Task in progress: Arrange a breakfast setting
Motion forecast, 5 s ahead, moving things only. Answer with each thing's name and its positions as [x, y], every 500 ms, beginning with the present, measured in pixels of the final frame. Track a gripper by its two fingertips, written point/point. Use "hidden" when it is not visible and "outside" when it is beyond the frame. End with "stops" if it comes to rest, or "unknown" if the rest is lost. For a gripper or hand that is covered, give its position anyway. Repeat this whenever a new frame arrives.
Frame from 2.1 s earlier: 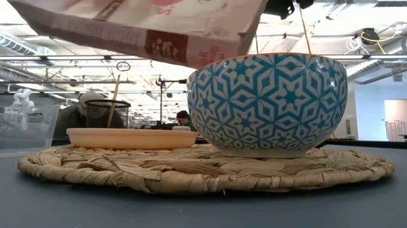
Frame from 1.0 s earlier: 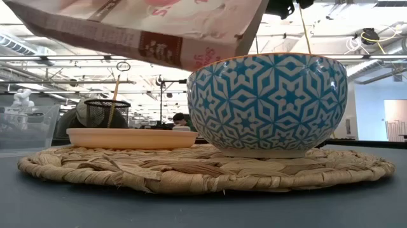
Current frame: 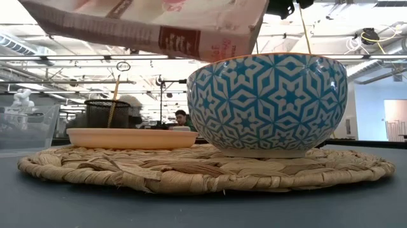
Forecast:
pink strawberry yogurt cereal box: [156, 14] [155, 15] [154, 16] [154, 15] [152, 14] [151, 10] [148, 13] [149, 16] [150, 18] [149, 16] [148, 13]

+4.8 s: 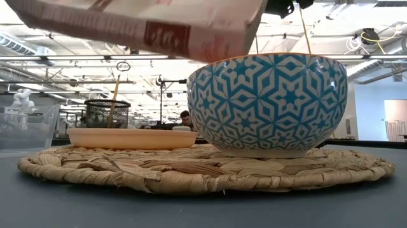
pink strawberry yogurt cereal box: [149, 13] [148, 15] [148, 10] [149, 5] [144, 8] [140, 8] [142, 11] hidden hidden hidden hidden
robot's right gripper: outside/[257, 10] outside/[257, 10] outside/[257, 10] outside/[257, 10] outside/[257, 10] outside/[257, 10] outside/[257, 10] outside/[258, 8] outside outside/[269, 1] outside/[261, 10]

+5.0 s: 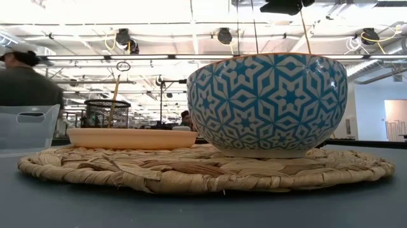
robot's right gripper: outside/[261, 10] outside outside outside outside outside outside outside outside outside outside

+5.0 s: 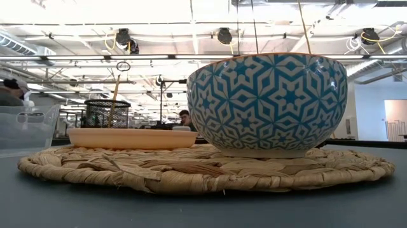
pink strawberry yogurt cereal box: hidden [233, 0] [232, 3] [231, 6] [231, 7] [231, 7] [231, 8] [230, 9] [228, 9] [219, 8] [193, 4]
robot's right gripper: outside outside outside/[250, 2] [259, 3]/[255, 12] [260, 4]/[255, 13] [260, 3]/[255, 13] [259, 2]/[254, 12] outside/[253, 15] outside/[250, 22] outside/[253, 19] [261, 3]/[262, 18]

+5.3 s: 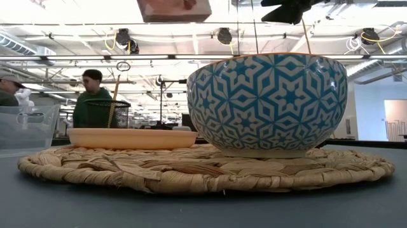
pink strawberry yogurt cereal box: [173, 0] [136, 9] [132, 39] [123, 72] [120, 86] [118, 94] stops
robot's left gripper: outside outside [123, 35]/[123, 35] [115, 75]/[115, 75] [108, 96]/[108, 96] [106, 102]/[106, 102] [103, 102]/[110, 101] [101, 103]/[113, 100] [102, 98]/[115, 95] [109, 77]/[121, 73] [108, 53]/[119, 47]

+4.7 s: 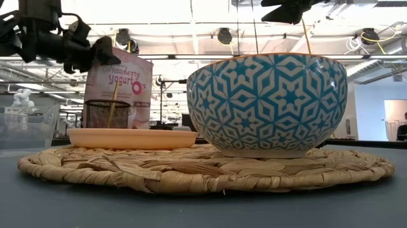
robot's left gripper: [110, 66]/[121, 62] [106, 46]/[117, 39] [100, 28]/[109, 18] outside outside outside outside stops
robot's right gripper: [261, 4]/[262, 19] [261, 4]/[262, 19] [261, 4]/[262, 19] [260, 1]/[262, 19] [261, 20]/[268, 33] [271, 41]/[278, 50] [272, 69]/[278, 75] [272, 72]/[276, 76] [273, 73]/[275, 75] [274, 73]/[275, 75] [267, 63]/[269, 64]

